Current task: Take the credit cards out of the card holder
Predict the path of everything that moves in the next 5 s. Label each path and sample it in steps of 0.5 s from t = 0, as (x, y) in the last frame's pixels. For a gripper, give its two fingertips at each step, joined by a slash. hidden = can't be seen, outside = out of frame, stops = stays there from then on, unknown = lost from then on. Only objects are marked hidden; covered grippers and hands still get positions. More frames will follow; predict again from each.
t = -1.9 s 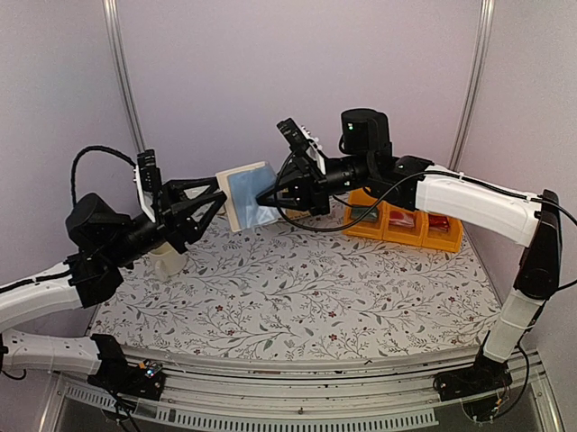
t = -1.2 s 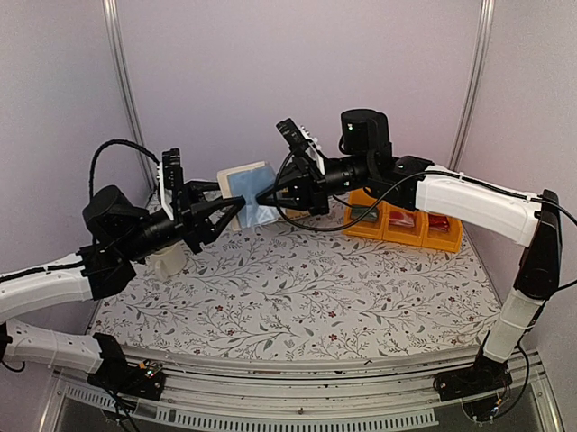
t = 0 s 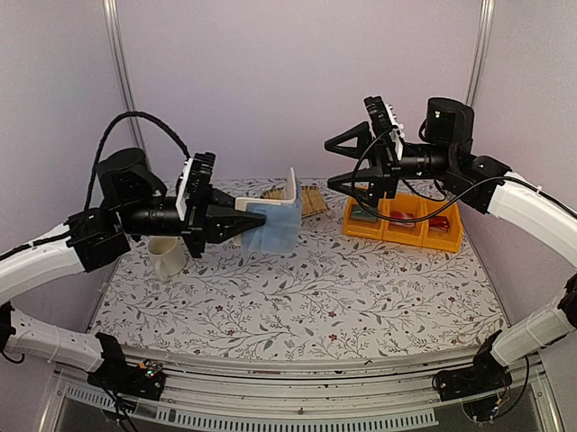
cream card holder with blue sleeves: (270, 219) (282, 257) (286, 266) (281, 254) (270, 244) (273, 241) (283, 219) (302, 167) (293, 164) (294, 164) (269, 162)
left gripper: (266, 220)/(263, 216) (267, 258)/(265, 252) (263, 261)/(260, 255) (258, 240)/(254, 235) (266, 234)/(262, 228) (264, 240)/(261, 223) (260, 234)/(257, 200) (263, 220)/(244, 183) (282, 194)/(261, 163) (287, 188)/(276, 178) (260, 184)/(255, 179)
right gripper: (327, 184)/(325, 145) (318, 194)/(317, 160) (314, 221)/(299, 189) (310, 252)/(279, 220) (285, 249)/(281, 215) (279, 245)/(279, 221) (287, 223)/(291, 211) (303, 172)/(308, 168) (294, 171)/(299, 166) (294, 170)/(299, 166) (317, 180)/(325, 140)

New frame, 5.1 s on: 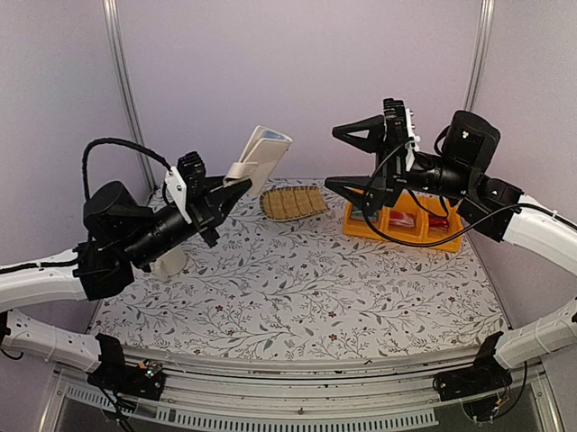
cream card holder with blue sleeves: (261, 162) (285, 197) (285, 208) (304, 218) (310, 216) (305, 213) (272, 170) (253, 159) stops
left gripper: (252, 183)/(248, 178) (269, 211)/(265, 203) (269, 225)/(262, 209) (275, 196)/(271, 176) (292, 200)/(287, 178) (301, 212)/(296, 198) (267, 170)/(264, 166) (249, 163)/(245, 160) stops
right gripper: (325, 183)/(333, 131) (300, 223)/(294, 164) (290, 212)/(290, 199) (310, 216)/(313, 210) (316, 213)/(320, 210) (310, 204)/(322, 215) (358, 118)/(336, 173) (314, 138)/(308, 124) (278, 145)/(275, 131) (268, 147)/(269, 140) (267, 152)/(271, 147)

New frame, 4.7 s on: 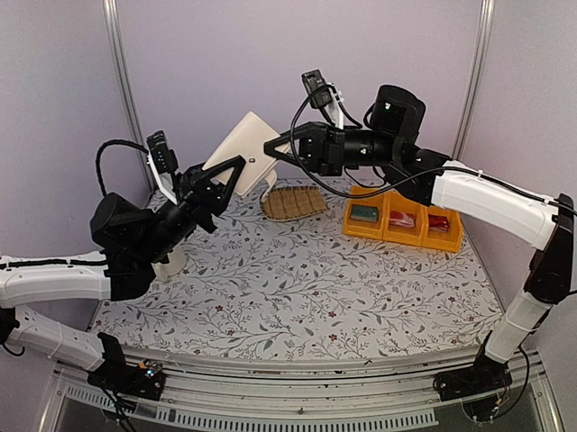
cream card holder with blue sleeves: (246, 155) (252, 159) (260, 172) (270, 195) (274, 207) (268, 210) (259, 208) (259, 202) (266, 197) (270, 200) (265, 209)
left gripper: (244, 160)/(240, 158) (251, 165)/(242, 161) (265, 186)/(244, 170) (277, 204)/(260, 180) (277, 214)/(266, 195) (265, 215)/(259, 206) (254, 214)/(250, 209) (255, 207)/(251, 204) (262, 201)/(258, 198) (266, 204)/(262, 201) (261, 214)/(257, 211)
right gripper: (264, 149)/(268, 144) (270, 155)/(274, 150) (277, 165)/(281, 161) (284, 186)/(287, 182) (298, 198)/(297, 186) (325, 202)/(311, 170) (320, 215)/(304, 179) (293, 231)/(286, 195) (279, 222)/(286, 192) (284, 221)/(290, 191) (313, 230)/(298, 190)

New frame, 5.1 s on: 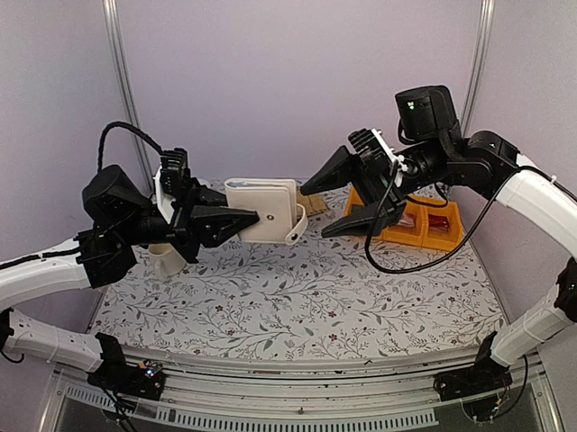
cream card holder with blue sleeves: (264, 212) (264, 212) (263, 204) (251, 175) (241, 163) (240, 162) (242, 163) (246, 166) (251, 165) (252, 152) (264, 190)
left gripper: (260, 217)/(256, 213) (259, 218)/(255, 214) (260, 211)/(256, 207) (251, 179)/(246, 176) (243, 166)/(239, 164) (243, 166)/(238, 163) (244, 166)/(239, 164) (248, 169)/(244, 167) (253, 168)/(249, 165) (253, 153)/(249, 150) (265, 190)/(261, 187)
right gripper: (322, 233)/(300, 190) (302, 233)/(289, 196) (290, 229)/(286, 193) (285, 197)/(292, 164) (273, 173)/(288, 155) (264, 171)/(274, 161) (265, 167)/(270, 161) (272, 167)/(276, 161) (280, 178)/(299, 152) (301, 200)/(307, 159) (301, 223)/(307, 199)

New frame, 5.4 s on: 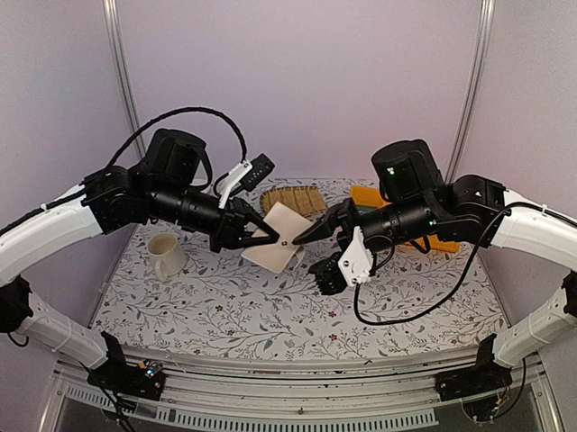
cream card holder with blue sleeves: (278, 238) (278, 241) (276, 237) (276, 239) (278, 247) (282, 247) (282, 249) (285, 230) (290, 218) (293, 221) (300, 223)
left gripper: (279, 239)/(276, 234) (279, 241)/(277, 236) (276, 237)/(274, 233) (275, 241)/(273, 237) (277, 252)/(274, 247) (280, 249)/(277, 245) (279, 249)/(277, 246) (280, 229)/(277, 226) (284, 218)/(282, 214) (288, 222)/(286, 218) (296, 223)/(294, 220)
right gripper: (293, 242)/(304, 242) (289, 262)/(303, 277) (289, 257)/(299, 265) (288, 254)/(295, 257) (286, 254)/(291, 250) (309, 224)/(315, 208) (340, 186)/(347, 153) (334, 226)/(334, 198) (317, 238)/(316, 220) (312, 233)/(315, 213) (310, 232)/(317, 212)

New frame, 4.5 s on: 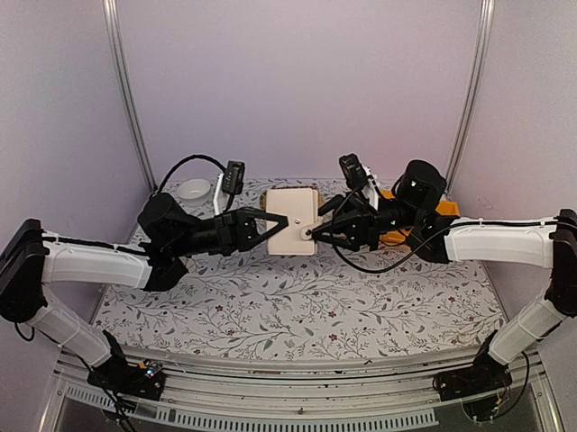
cream card holder with blue sleeves: (293, 221) (300, 223) (305, 226) (306, 229) (308, 229) (312, 228) (312, 228) (308, 227) (304, 228) (301, 240) (302, 262)
left gripper: (288, 222)/(286, 219) (297, 223)/(294, 220) (302, 226)/(299, 222) (302, 231)/(299, 228) (303, 229)/(301, 225) (308, 227)/(305, 224) (309, 228)/(306, 224) (305, 228)/(302, 224) (301, 229)/(299, 226) (300, 239)/(298, 235) (301, 261)/(299, 258)
right gripper: (311, 233)/(316, 213) (309, 232)/(317, 212) (315, 235)/(321, 212) (331, 244)/(329, 214) (329, 248)/(330, 219) (329, 248)/(331, 220) (327, 248)/(329, 220) (320, 246)/(323, 219) (313, 244)/(316, 222) (306, 246)/(310, 235) (303, 260)/(307, 254)

